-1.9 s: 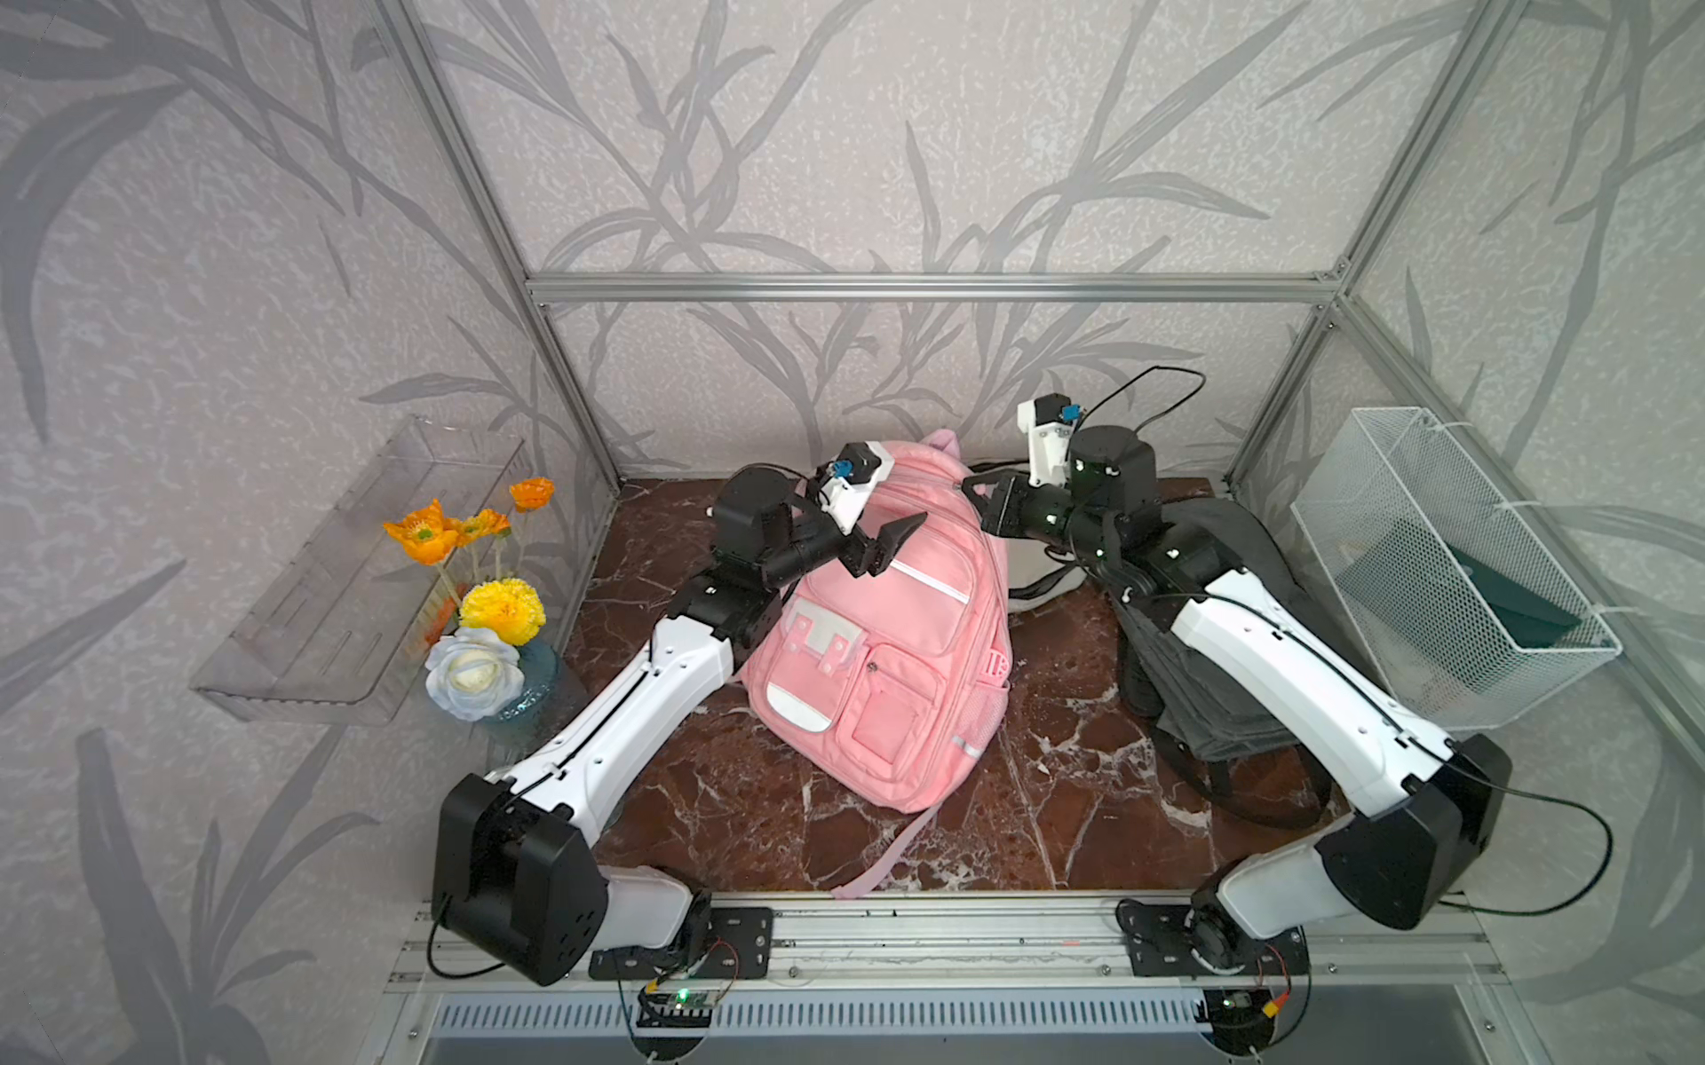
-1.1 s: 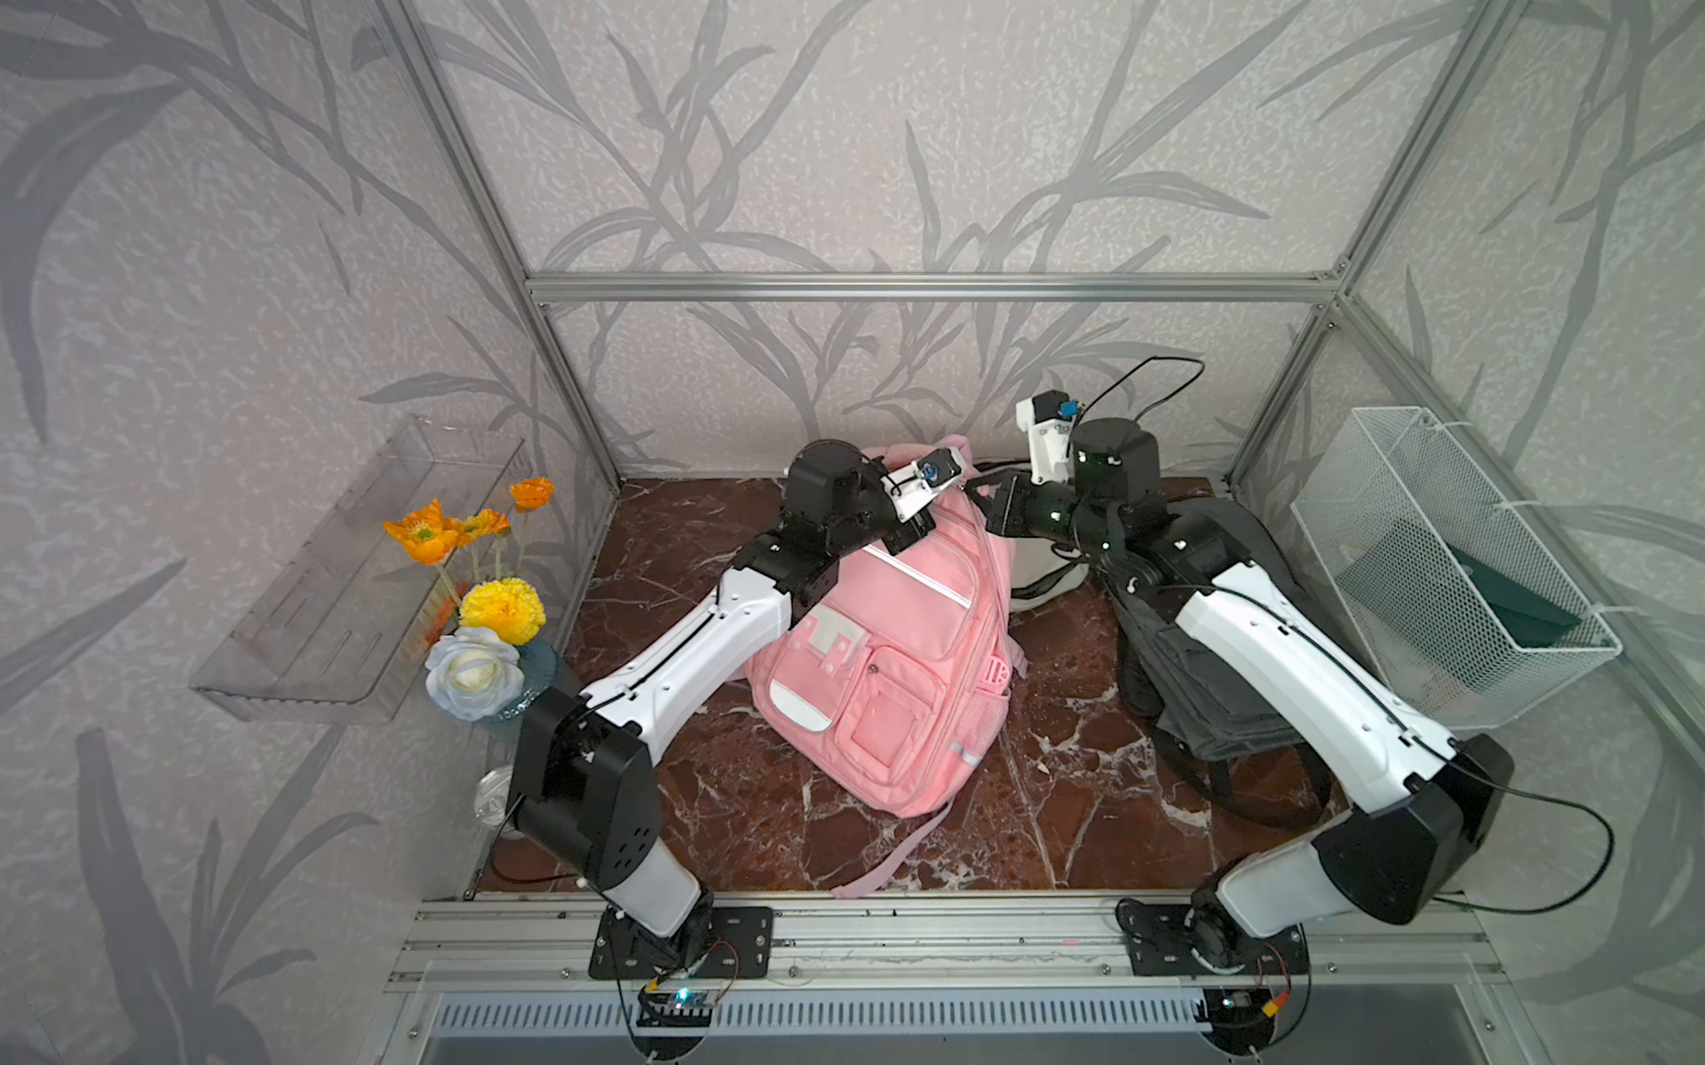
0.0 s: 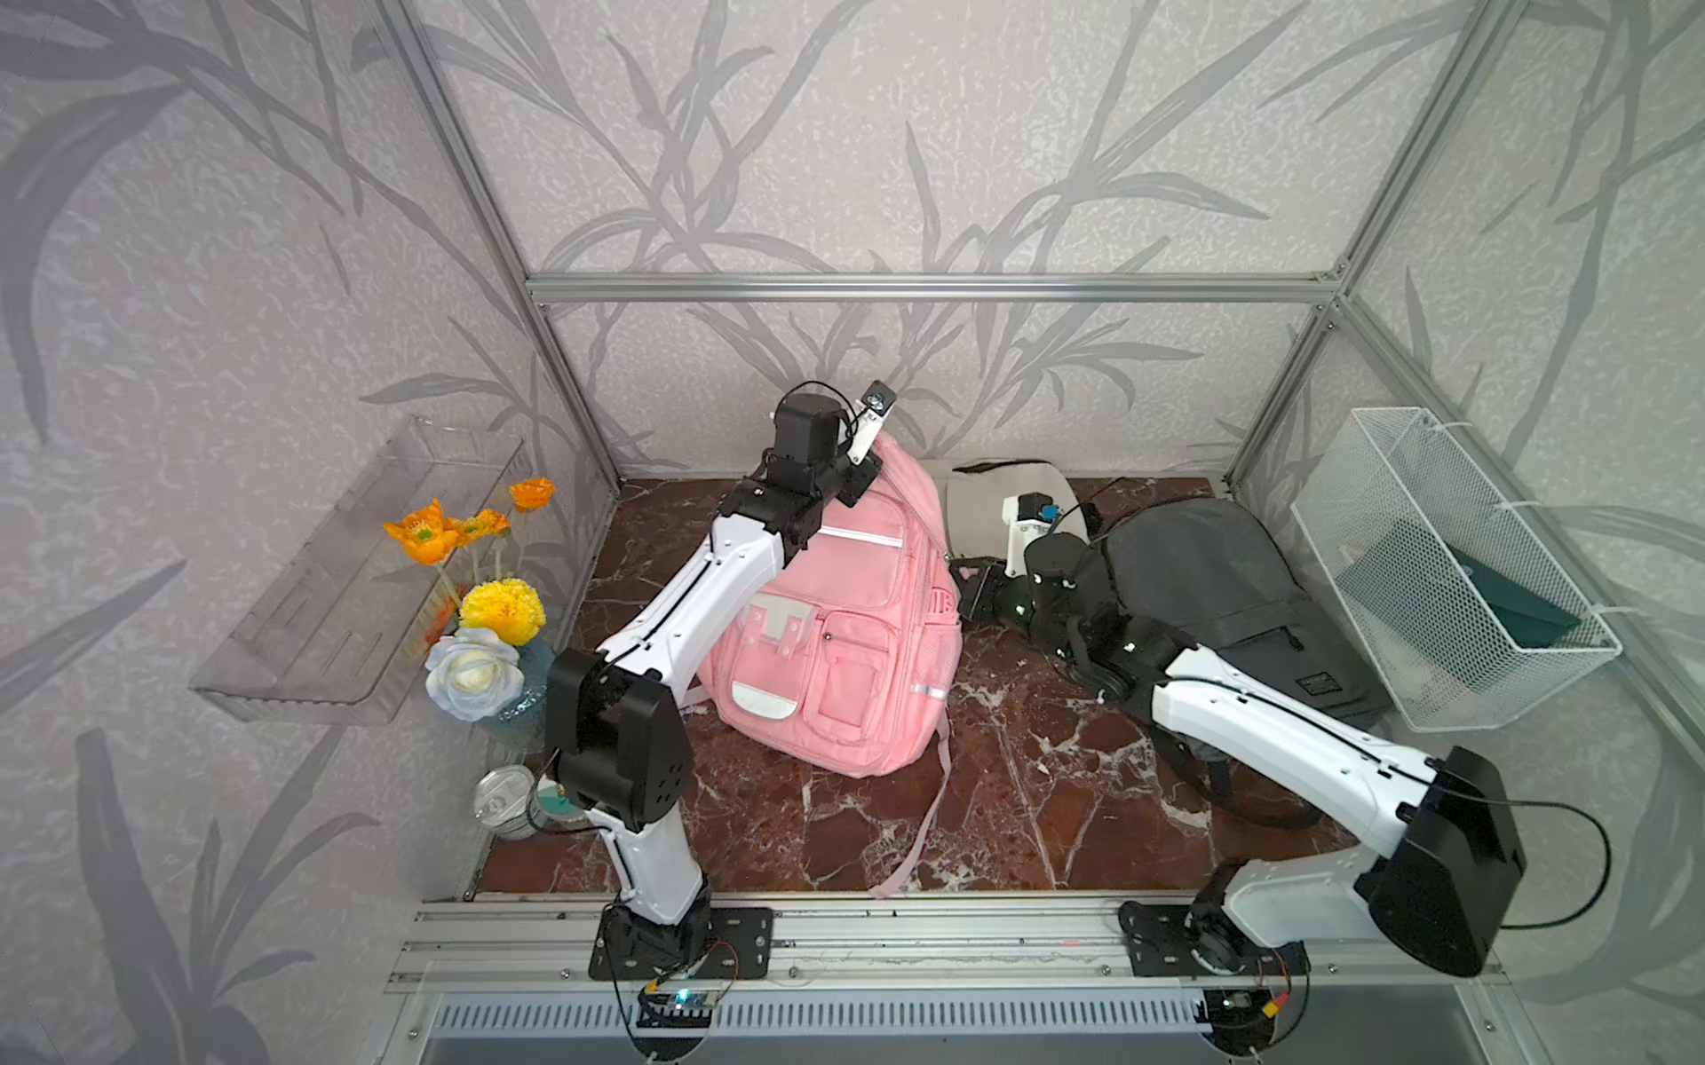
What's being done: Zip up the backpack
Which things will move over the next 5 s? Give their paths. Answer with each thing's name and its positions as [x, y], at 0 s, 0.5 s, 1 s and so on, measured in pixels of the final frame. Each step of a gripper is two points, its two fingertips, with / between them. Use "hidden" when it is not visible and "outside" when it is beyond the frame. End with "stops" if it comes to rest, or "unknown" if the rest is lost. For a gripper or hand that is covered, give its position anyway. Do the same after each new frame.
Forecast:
pink backpack: [839, 615] [831, 615] [815, 610] [777, 589] [741, 584] [720, 588] stops
cream backpack: [970, 538] [970, 538] [970, 538] [970, 538] [967, 538] [964, 538] [964, 538] [964, 538] [961, 534] [975, 572] [995, 612]
robot's left gripper: [852, 436]/[853, 436] [839, 437]/[840, 438] [818, 436]/[819, 436] [804, 428]/[805, 429] [767, 431]/[768, 432] [730, 408]/[773, 422] [776, 499]/[832, 496] [798, 580]/[848, 565] [802, 580]/[850, 563] [801, 565]/[850, 549] [896, 597]/[950, 608]
robot's right gripper: [950, 568]/[952, 568] [945, 568]/[946, 568] [933, 584]/[934, 585] [911, 573]/[913, 573] [836, 570]/[838, 570] [836, 579]/[873, 585] [981, 592]/[1026, 615] [982, 593]/[1016, 622] [997, 586]/[999, 587] [1045, 569]/[1046, 569] [1080, 640]/[1111, 653]

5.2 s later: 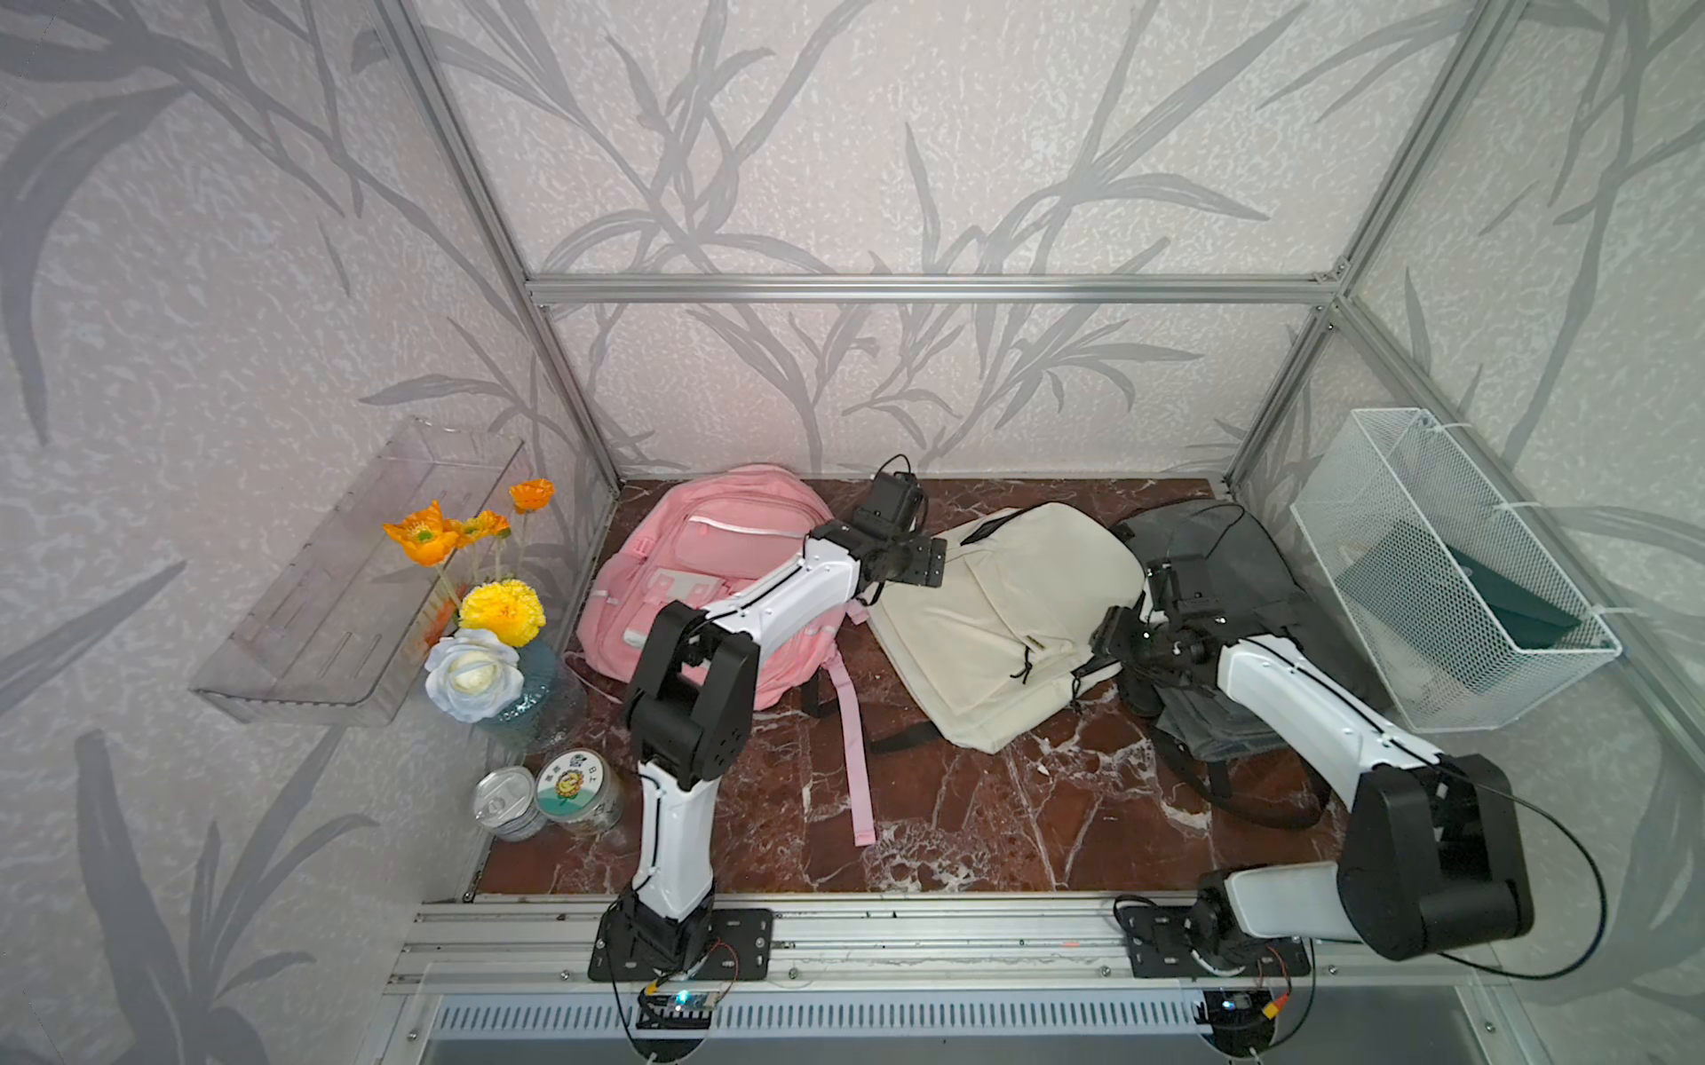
cream backpack: [1002, 620] [1002, 620] [1010, 631] [999, 658] [989, 654] [979, 651] stops
robot's left gripper: [882, 554]/[937, 562] [880, 538]/[930, 544] [890, 605]/[927, 609] [859, 647]/[908, 652] [1012, 653]/[1059, 662] [1031, 672]/[1068, 679] [1038, 667]/[1063, 672] [1044, 668]/[1050, 669] [1040, 674]/[1043, 674] [1036, 658]/[1038, 659] [1033, 647]/[1035, 647]
robot's right gripper: [1089, 637]/[1126, 657] [1021, 680]/[1056, 701] [1066, 659]/[1098, 686] [1078, 650]/[1110, 674] [1088, 672]/[1111, 693] [1079, 667]/[1092, 681] [1080, 675]/[1093, 689] [1090, 669]/[1106, 681] [1061, 672]/[1073, 681] [1034, 686]/[1046, 692] [1031, 679]/[1044, 684]

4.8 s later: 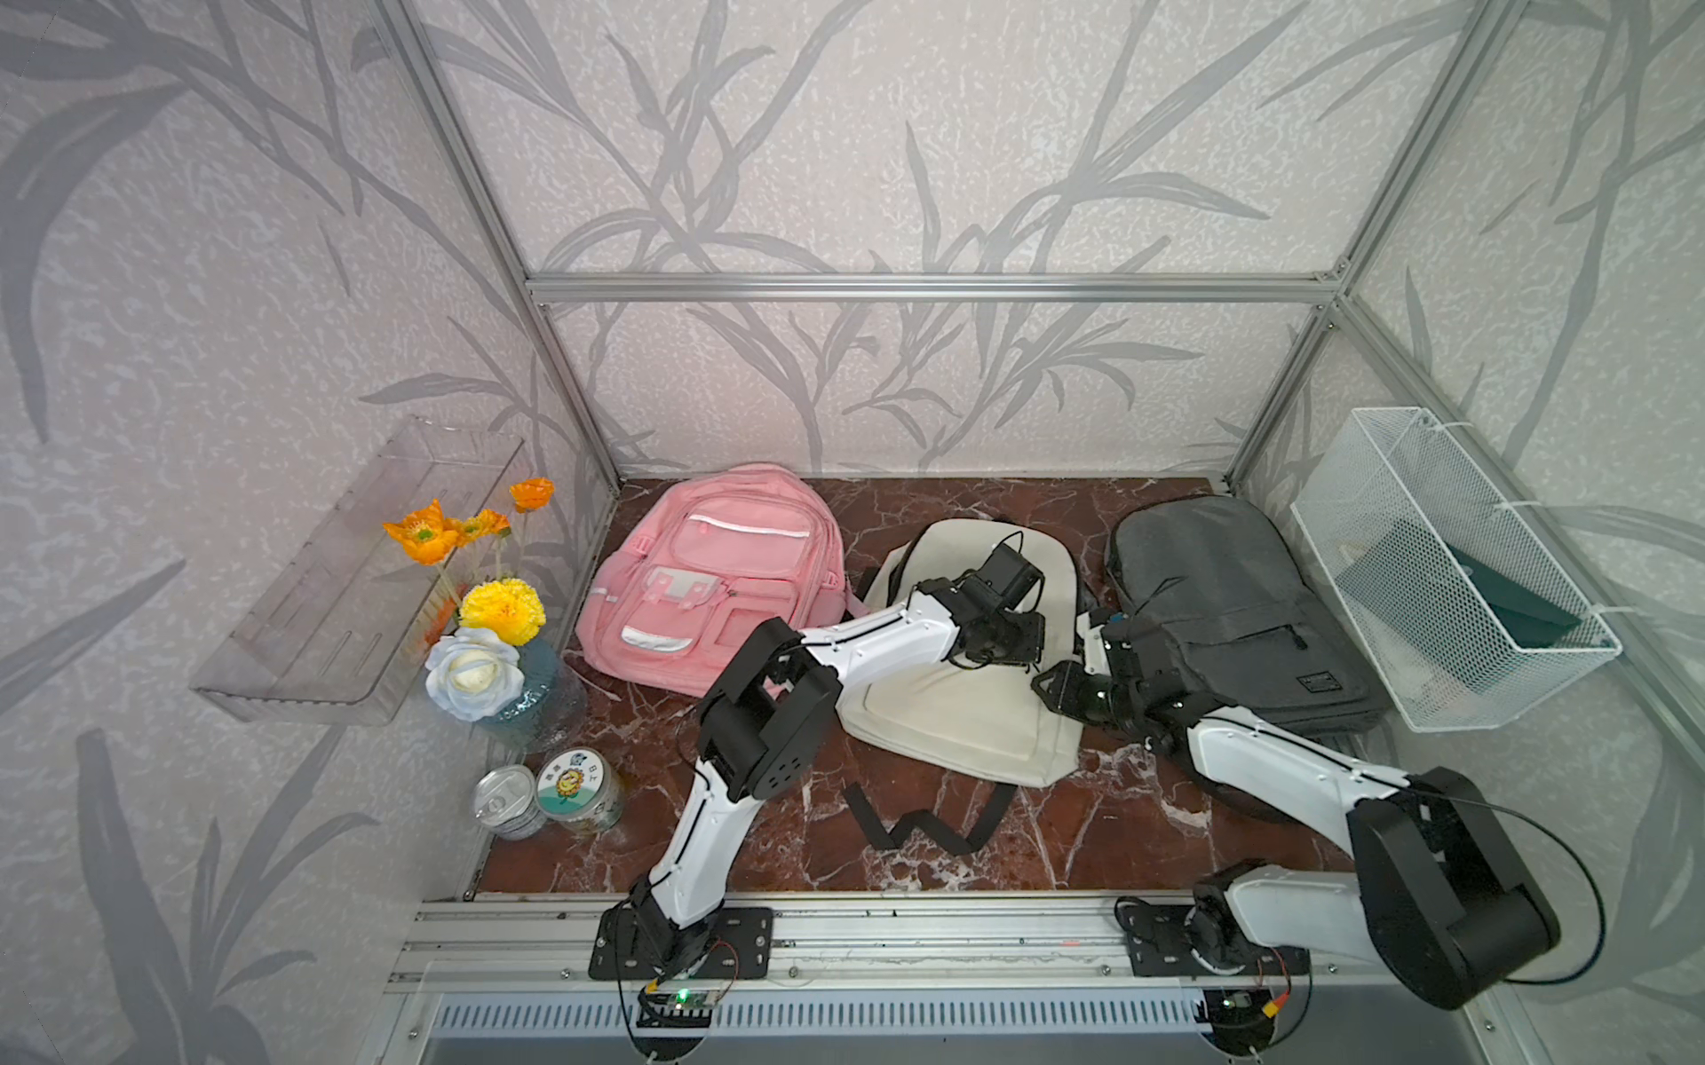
cream backpack: [967, 655] [967, 655] [966, 654] [964, 652] [968, 656] [975, 659] [973, 662] [966, 658] [968, 652] [973, 648] [990, 624]
robot's left gripper: [1033, 652]/[1035, 652] [1032, 649]/[1034, 650] [1022, 651]/[1023, 651] [1007, 646]/[1009, 646] [973, 633]/[975, 633] [931, 630]/[932, 630] [894, 633]/[895, 633] [895, 617]/[896, 616] [895, 606]/[927, 605] [946, 628]/[984, 634] [948, 620]/[986, 627]
robot's right gripper: [1032, 683]/[1045, 688] [1026, 662]/[1039, 667] [1026, 652]/[1033, 657] [1029, 648]/[1029, 648] [1042, 648]/[1042, 649] [1055, 650]/[1055, 650] [1056, 654]/[1056, 654] [1049, 660]/[1052, 661] [1099, 644]/[1122, 656] [1071, 660]/[1092, 670] [1082, 651]/[1082, 651]

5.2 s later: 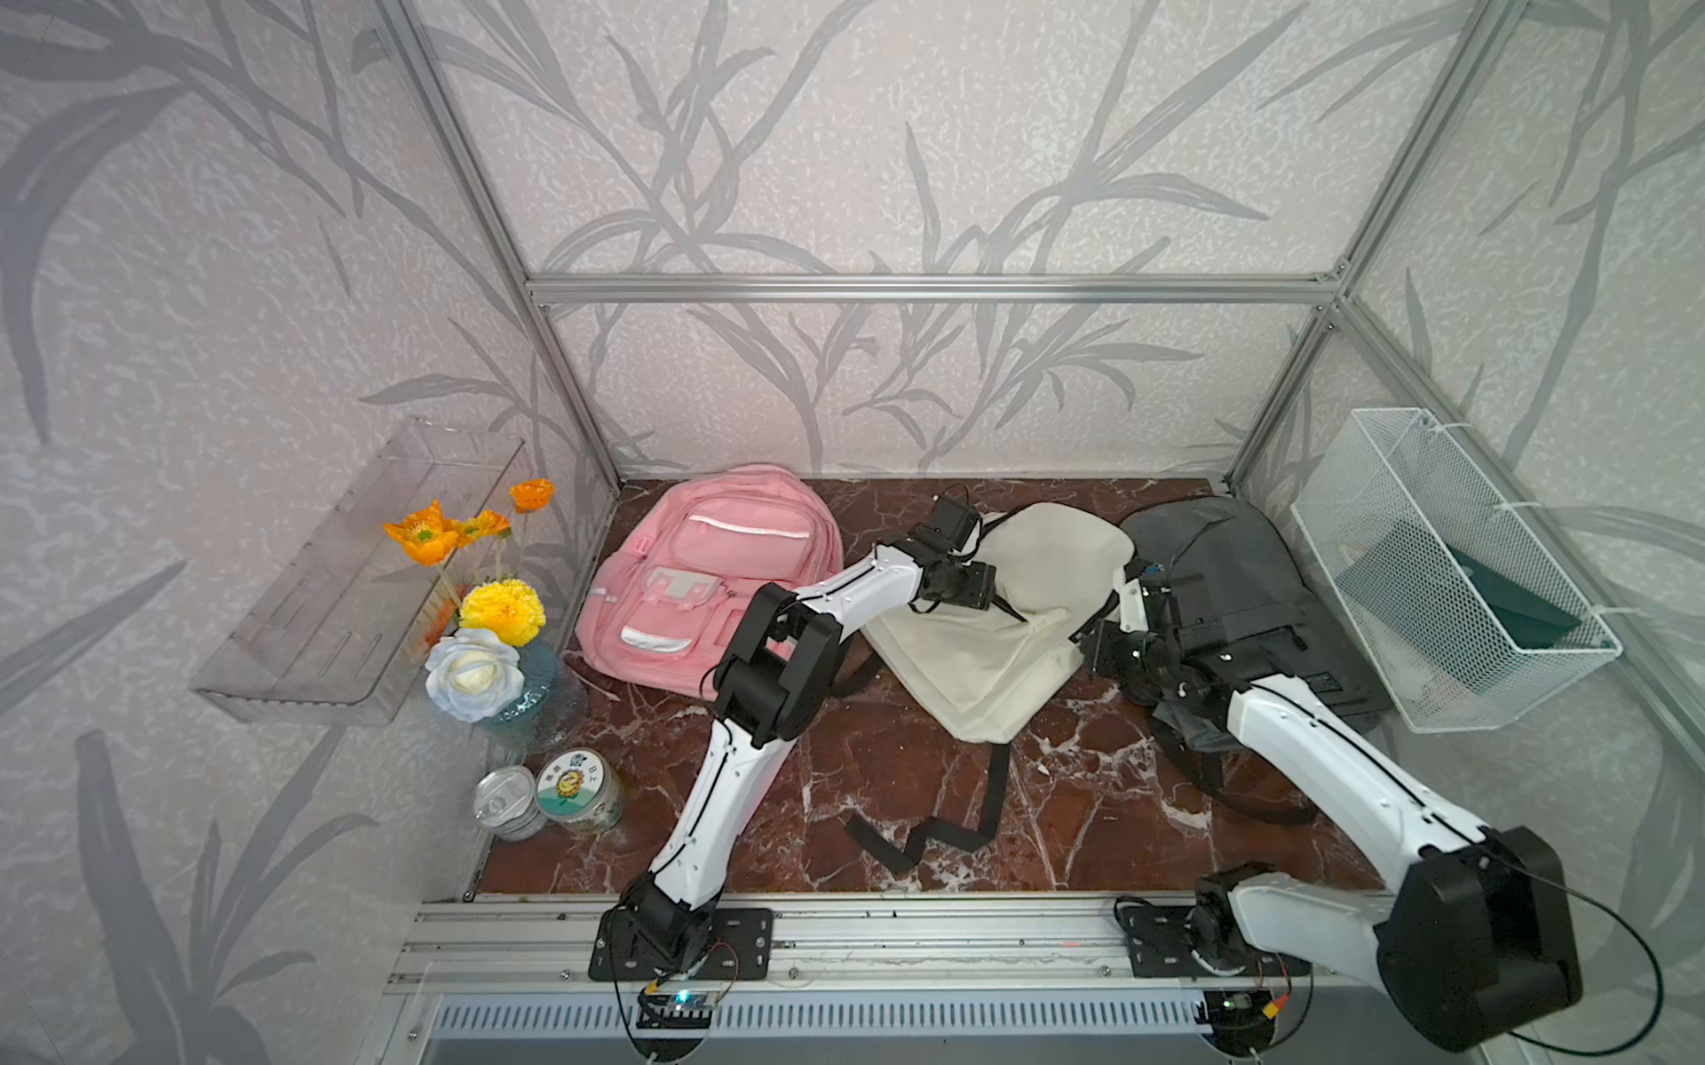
cream backpack: [996, 615] [990, 636] [983, 623] [985, 627] [981, 626] [999, 610] [1029, 590] [1032, 588] [1028, 588] [1022, 588] [1014, 586]
robot's left gripper: [955, 587]/[991, 592] [952, 576]/[991, 581] [972, 665]/[1006, 686] [999, 671]/[1010, 681] [1003, 673]/[1005, 675] [989, 668]/[991, 670] [976, 610]/[989, 620] [972, 631]/[1000, 665] [1007, 645]/[1022, 679] [1019, 653]/[1023, 662] [995, 641]/[997, 643]
robot's right gripper: [1081, 644]/[1081, 644] [1041, 706]/[1041, 706] [1018, 690]/[1018, 690] [1024, 686]/[1024, 686] [1050, 674]/[1050, 674] [1086, 662]/[1086, 662] [1056, 660]/[1056, 660] [1026, 676]/[1026, 676] [1028, 672]/[1029, 672] [1036, 670]/[1036, 670] [1081, 664]/[1081, 664]

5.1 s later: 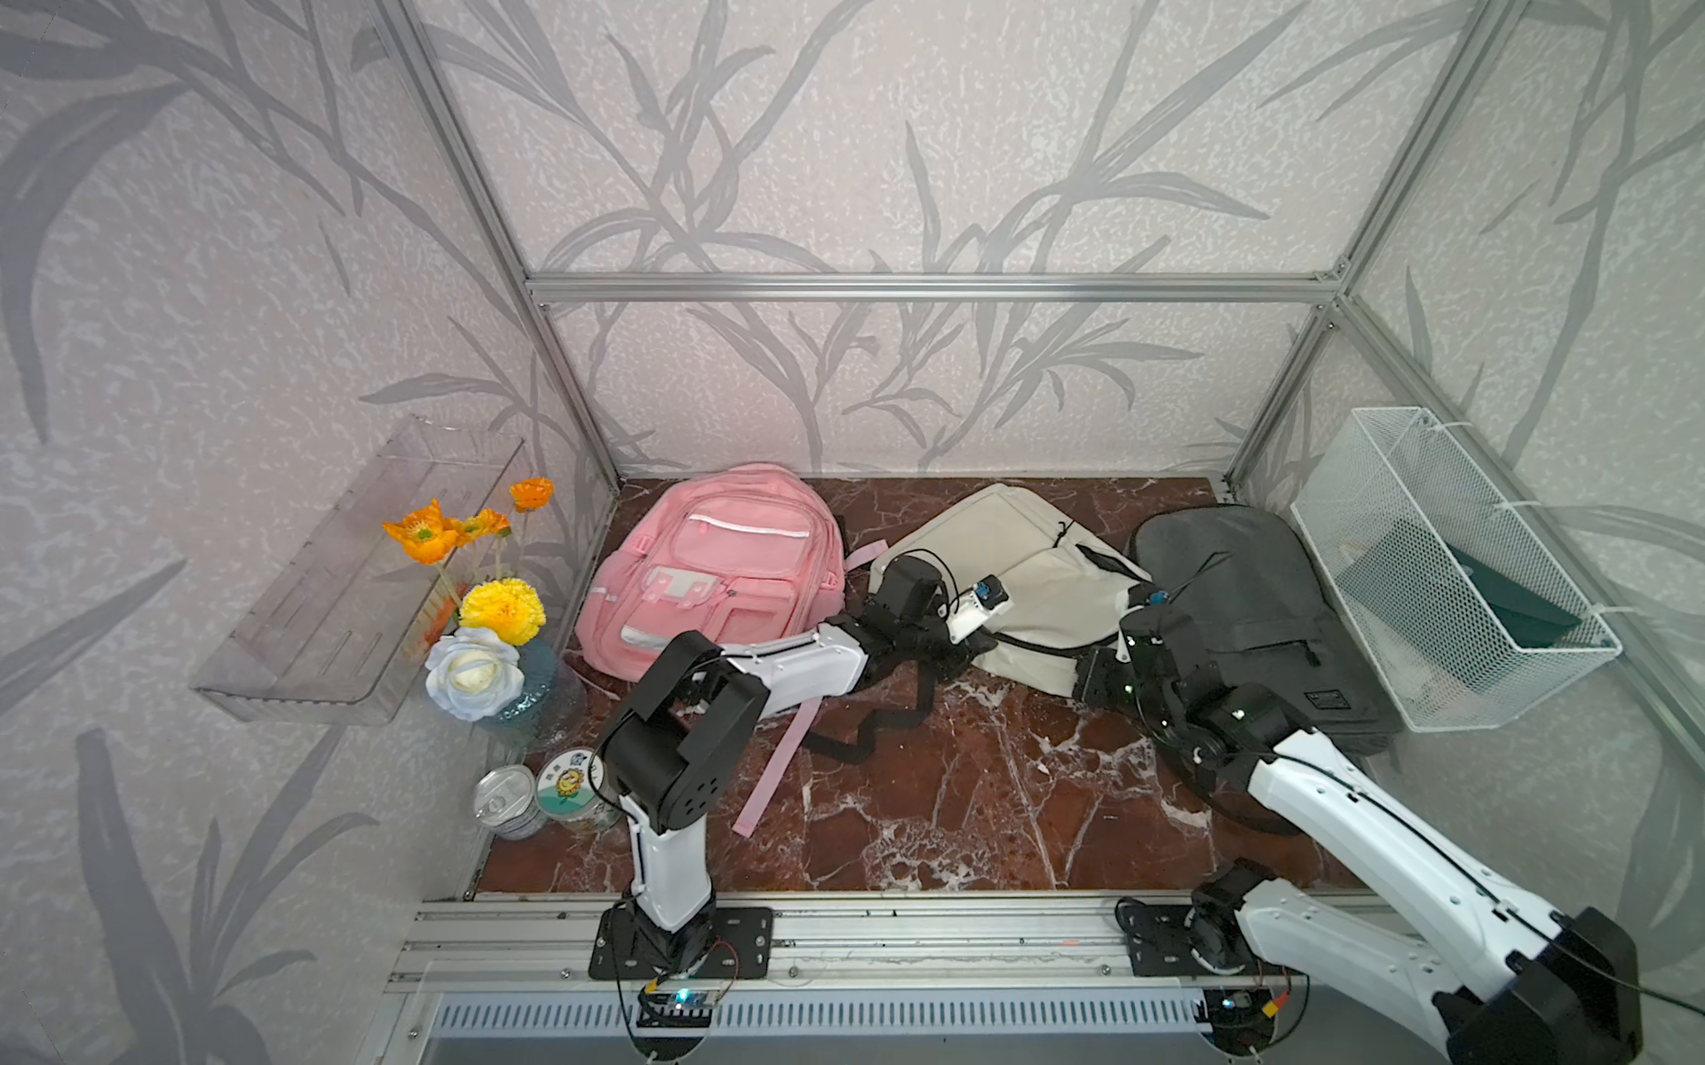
cream backpack: [1012, 586] [991, 594] [985, 597] [981, 600] [971, 605] [970, 608] [973, 611] [971, 615] [964, 619] [969, 622] [978, 616]
robot's left gripper: [988, 636]/[992, 644] [1004, 639]/[1018, 676] [1015, 654]/[1017, 660] [988, 647]/[992, 657] [1017, 643]/[1027, 673] [1020, 663]/[1022, 670] [1000, 651]/[1001, 653] [988, 638]/[1000, 671] [1011, 666]/[1013, 673] [994, 659]/[995, 661] [959, 636]/[969, 661]
robot's right gripper: [1079, 664]/[1079, 664] [1036, 671]/[1036, 671] [1038, 666]/[1038, 666] [1068, 654]/[1068, 654] [1034, 667]/[1034, 667] [1033, 668]/[1033, 668] [1069, 651]/[1069, 651] [1046, 661]/[1046, 661] [1035, 668]/[1035, 668] [1052, 657]/[1052, 657] [1077, 649]/[1077, 649]

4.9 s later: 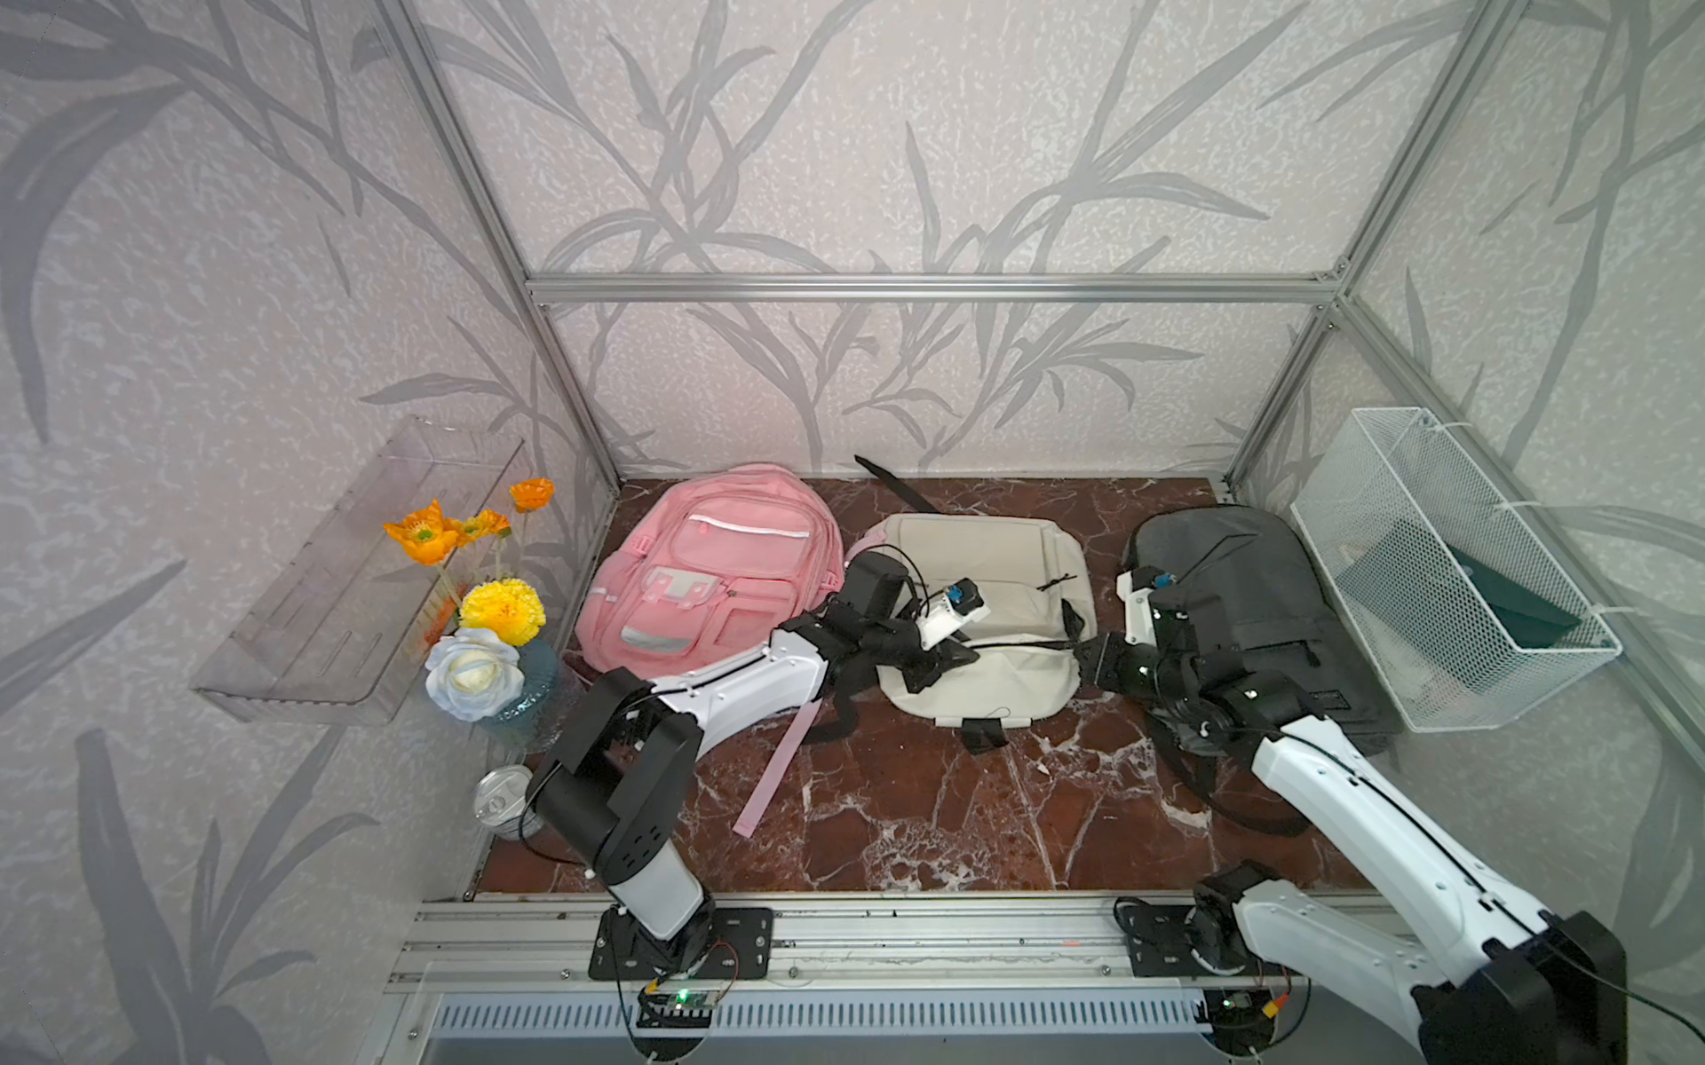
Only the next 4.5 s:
cream backpack: [975, 618] [969, 618] [963, 621] [965, 623] [965, 627] [968, 630] [978, 589] [981, 546] [982, 529] [997, 529]
robot's left gripper: [970, 646]/[974, 656] [986, 633]/[1006, 680] [1003, 654]/[1010, 675] [998, 672]/[999, 674] [994, 675]/[994, 677] [985, 669]/[985, 670] [996, 598]/[997, 599] [990, 464]/[992, 464] [975, 445]/[977, 445] [989, 445]/[991, 445]
robot's right gripper: [1076, 649]/[1076, 649] [1032, 663]/[1032, 663] [1026, 665]/[1026, 665] [1029, 662]/[1029, 662] [1058, 659]/[1058, 659] [1077, 651]/[1077, 651] [1106, 595]/[1144, 606] [1060, 629]/[1103, 623] [992, 680]/[1034, 647] [959, 652]/[1010, 624]

